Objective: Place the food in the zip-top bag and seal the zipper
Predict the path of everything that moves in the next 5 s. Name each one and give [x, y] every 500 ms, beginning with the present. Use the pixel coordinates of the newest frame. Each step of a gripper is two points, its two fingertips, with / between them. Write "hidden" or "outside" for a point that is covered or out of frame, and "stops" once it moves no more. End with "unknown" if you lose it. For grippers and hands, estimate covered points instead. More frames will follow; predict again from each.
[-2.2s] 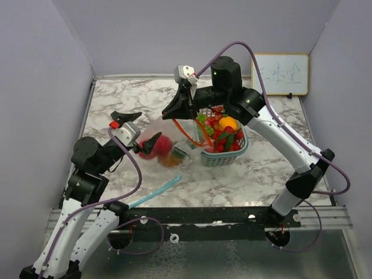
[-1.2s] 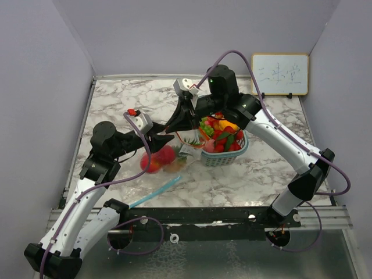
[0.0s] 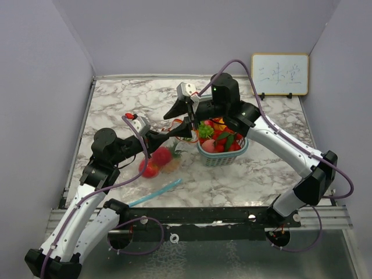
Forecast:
red-zipper bag of fruit: [167, 150] [167, 151] [168, 152] [168, 152] [166, 153] [156, 148] [148, 141] [146, 138] [145, 126] [136, 111] [119, 112]
robot's left gripper: [169, 136]/[169, 136] [169, 136]/[169, 136] [169, 136]/[169, 136] [170, 132]/[170, 132] [167, 135]/[167, 135] [153, 128]/[153, 128] [133, 118]/[133, 118] [131, 114]/[131, 114] [131, 110]/[131, 110] [122, 83]/[122, 83] [103, 83]/[124, 79]
robot's right gripper: [166, 135]/[163, 119] [164, 132]/[162, 126] [164, 132]/[163, 130] [163, 133]/[162, 131] [162, 131]/[162, 129] [166, 128]/[166, 127] [176, 124]/[176, 123] [180, 125]/[180, 123] [181, 124]/[185, 115] [180, 113]/[191, 98] [164, 154]/[172, 138]

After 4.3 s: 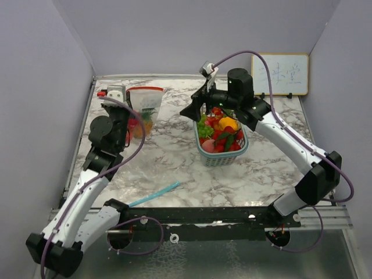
red-zipper bag of fruit: [143, 110] [122, 112] [113, 113] stops
clear blue-zipper bag: [144, 176] [144, 176] [144, 176] [143, 176] [141, 177] [141, 178] [142, 169] [144, 155] [146, 117] [173, 84] [185, 83]
robot's left gripper: [128, 90]/[128, 90] [99, 85]/[119, 78] [107, 98]/[131, 99] [120, 112]/[141, 115] [122, 112]/[143, 116] [122, 112]/[143, 116] [121, 112]/[143, 117] [121, 112]/[142, 117] [135, 114]/[147, 122] [140, 118]/[152, 121] [147, 109]/[151, 111]
robot's right gripper: [180, 113]/[190, 98] [173, 138]/[182, 123] [163, 172]/[173, 159] [162, 182]/[169, 173] [162, 180]/[163, 179] [160, 178]/[169, 167] [154, 186]/[164, 173] [163, 177]/[163, 177] [162, 125]/[162, 125] [186, 103]/[187, 103] [190, 98]/[191, 97]

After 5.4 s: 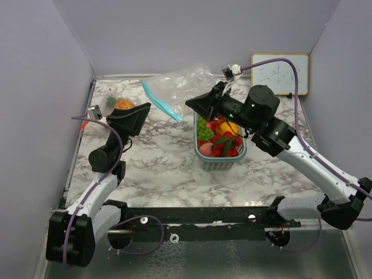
clear blue-zipper bag: [179, 91] [179, 96] [177, 96] [169, 93] [151, 109] [157, 117] [156, 121] [155, 118] [158, 120] [169, 123] [172, 122]
robot's left gripper: [149, 102]/[148, 106] [155, 100]/[154, 102] [155, 102]/[155, 102] [157, 97]/[157, 97] [154, 116]/[154, 116] [155, 119]/[155, 119] [156, 120]/[156, 120] [156, 120]/[156, 120] [133, 120]/[133, 120] [146, 123]/[159, 125] [152, 121]/[165, 125]
robot's right gripper: [186, 101]/[187, 101] [184, 106]/[184, 106] [185, 111]/[186, 110] [184, 118]/[192, 110] [167, 117]/[175, 109] [155, 114]/[164, 107] [152, 111]/[161, 106] [162, 110]/[163, 109] [181, 113]/[182, 113] [173, 114]/[174, 114] [171, 115]/[172, 115]

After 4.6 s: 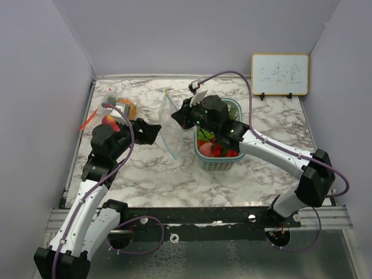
clear blue-zipper bag: [171, 123] [172, 121] [172, 120] [173, 118] [168, 122] [164, 125] [161, 130] stops
robot's left gripper: [147, 122]/[160, 125] [153, 120]/[166, 124] [157, 123]/[171, 127] [165, 129]/[174, 130] [155, 125]/[155, 125] [140, 123]/[140, 123] [148, 135]/[148, 135] [151, 133]/[151, 133] stops
robot's right gripper: [172, 115]/[173, 114] [171, 115]/[172, 115] [169, 113]/[169, 112] [167, 112]/[167, 111] [173, 114]/[174, 114] [184, 123]/[185, 123] [172, 130]/[184, 123] [217, 129]/[234, 126] [233, 145]/[246, 143] [222, 135]/[235, 133] [225, 133]/[226, 132]

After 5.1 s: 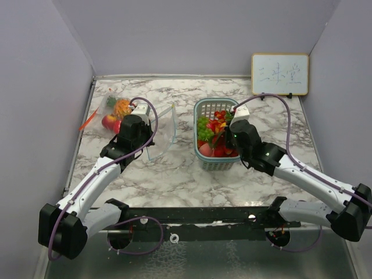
clear blue-zipper bag: [160, 132] [163, 131] [167, 129] [169, 129] [169, 128] [171, 127] [173, 130] [175, 134] [176, 131] [174, 129] [173, 139]
red fruit cluster with leaves: [223, 144] [195, 138] [178, 131] [174, 124] [170, 124] [176, 124] [180, 130] [181, 139] [176, 134] [173, 129] [174, 139]
robot's left gripper: [154, 133]/[154, 133] [155, 134]/[155, 134] [161, 131]/[161, 131] [163, 132]/[163, 132] [166, 129]/[166, 129] [167, 130]/[167, 130] [169, 125]/[169, 125] [170, 132]/[170, 132] [170, 127]/[170, 127] [167, 129]/[167, 129] [169, 137]/[169, 137]
robot's right gripper: [226, 132]/[227, 132] [201, 119]/[202, 118] [174, 117]/[175, 116] [177, 109]/[178, 108] [171, 111]/[171, 111] [184, 108]/[185, 108] [181, 126]/[182, 125] [181, 130]/[182, 129] [173, 124]/[174, 124] [172, 116]/[173, 116] [167, 125]/[180, 118]

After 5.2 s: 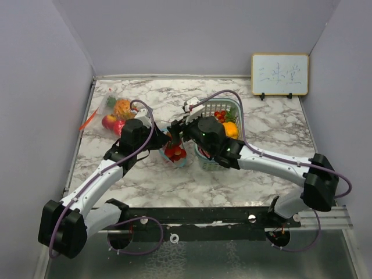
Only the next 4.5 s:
clear blue-zipper bag: [174, 145] [168, 128] [166, 125] [166, 125] [166, 124] [166, 126] [167, 129] [167, 133] [167, 135] [166, 138]
red fruit cluster with leaves: [174, 145] [175, 130] [175, 127] [174, 127] [173, 127] [171, 131] [168, 137] [166, 141] [163, 142] [162, 142]
robot's left gripper: [170, 137]/[170, 137] [169, 124]/[169, 124] [168, 120]/[168, 120] [167, 120]/[167, 120] [167, 119]/[167, 119] [158, 127]/[158, 127] [153, 122]/[153, 122] [157, 137]/[157, 137] [158, 126]/[158, 126] [159, 126]/[159, 126]
robot's right gripper: [168, 126]/[183, 117] [180, 133]/[190, 126] [185, 131]/[193, 127] [180, 128]/[188, 124] [181, 124]/[184, 123] [179, 107]/[179, 107] [175, 118]/[176, 118] [185, 118]/[200, 110] [202, 117]/[215, 115] [199, 121]/[209, 119]

